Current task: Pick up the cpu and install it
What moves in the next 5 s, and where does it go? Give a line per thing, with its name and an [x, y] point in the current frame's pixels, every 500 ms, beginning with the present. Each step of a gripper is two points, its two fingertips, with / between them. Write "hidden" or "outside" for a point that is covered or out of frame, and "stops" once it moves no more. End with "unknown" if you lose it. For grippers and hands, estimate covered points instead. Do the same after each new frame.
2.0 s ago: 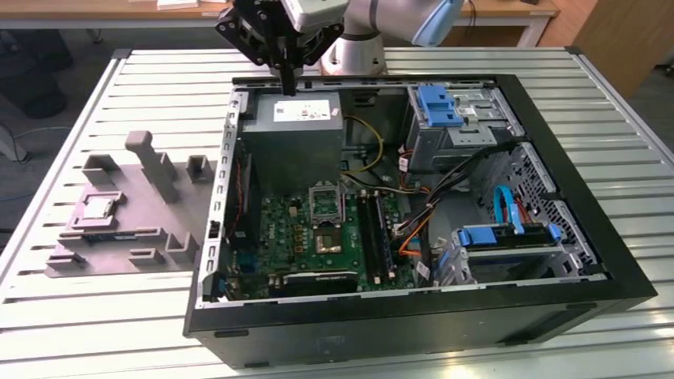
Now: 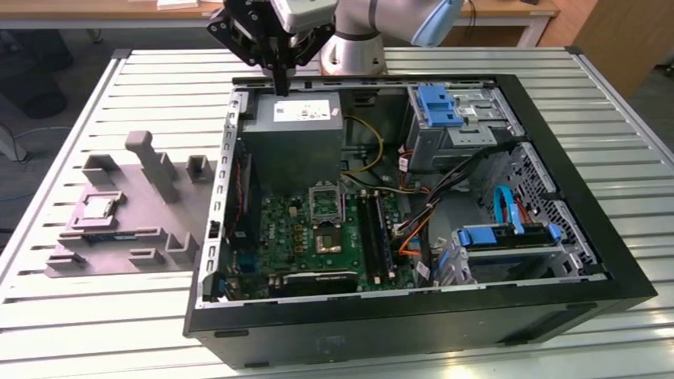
gripper: [285, 93]/[284, 93] [284, 93]/[283, 93] [283, 93]/[282, 93] [282, 93]/[282, 93] [279, 94]/[279, 94] [277, 94]/[277, 94] [275, 94]/[274, 94] [273, 94]/[273, 94] stops

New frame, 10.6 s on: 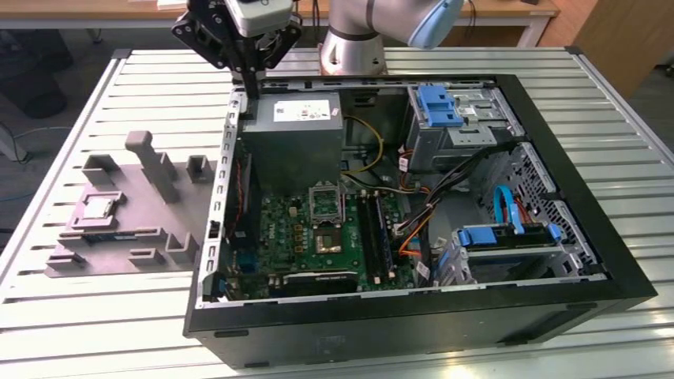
gripper: [257, 96]/[256, 96] [256, 96]/[255, 96] [255, 96]/[254, 96] [254, 96]/[253, 96] [253, 97]/[252, 97] [248, 97]/[248, 97] [247, 98]/[247, 98] stops

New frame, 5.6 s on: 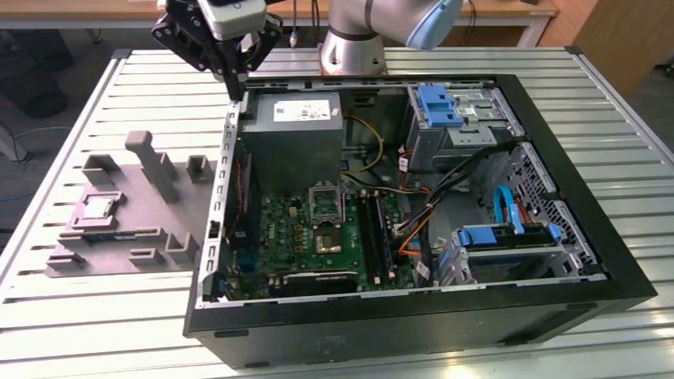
gripper: [240, 98]/[240, 98] [240, 98]/[239, 98] [239, 98]/[239, 98] [236, 98]/[235, 98] [232, 98]/[232, 98] [229, 99]/[229, 99] [227, 99]/[226, 99] [224, 99]/[224, 99] [208, 100]/[208, 100] stops

